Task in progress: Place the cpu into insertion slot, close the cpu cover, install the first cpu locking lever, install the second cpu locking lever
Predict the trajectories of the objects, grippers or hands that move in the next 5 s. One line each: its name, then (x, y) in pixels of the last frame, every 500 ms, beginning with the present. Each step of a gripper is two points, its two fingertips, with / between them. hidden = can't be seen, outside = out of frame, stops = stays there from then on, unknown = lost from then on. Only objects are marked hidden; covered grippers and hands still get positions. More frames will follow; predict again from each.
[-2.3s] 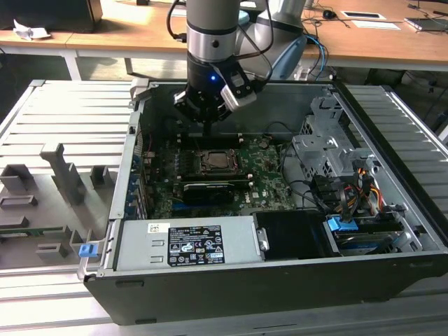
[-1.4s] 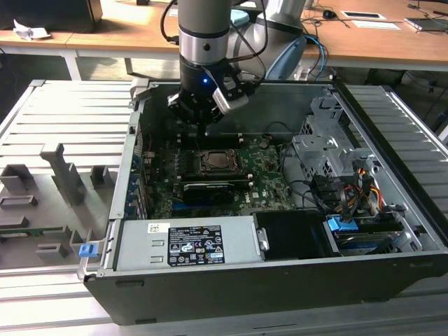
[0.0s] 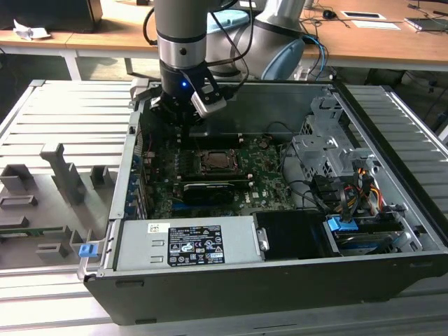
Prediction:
gripper: (185, 139)/(185, 139) (185, 138)/(184, 138) (185, 138)/(185, 138) (186, 137)/(186, 137) (189, 137)/(189, 137) (192, 137)/(191, 137) stops

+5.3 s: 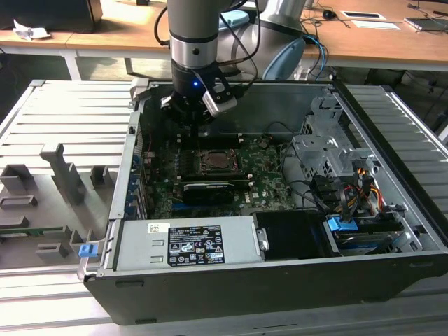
metal CPU locking lever: (198, 144) (198, 144) (198, 144) (198, 144) (201, 143) (204, 143) (208, 143) (212, 143) stops
gripper: (194, 139)/(193, 139) (190, 139)/(190, 139) (189, 138)/(189, 138) (189, 137)/(189, 137) (194, 135)/(194, 135) (203, 135)/(203, 135) (212, 136)/(212, 136) (219, 136)/(218, 136) stops

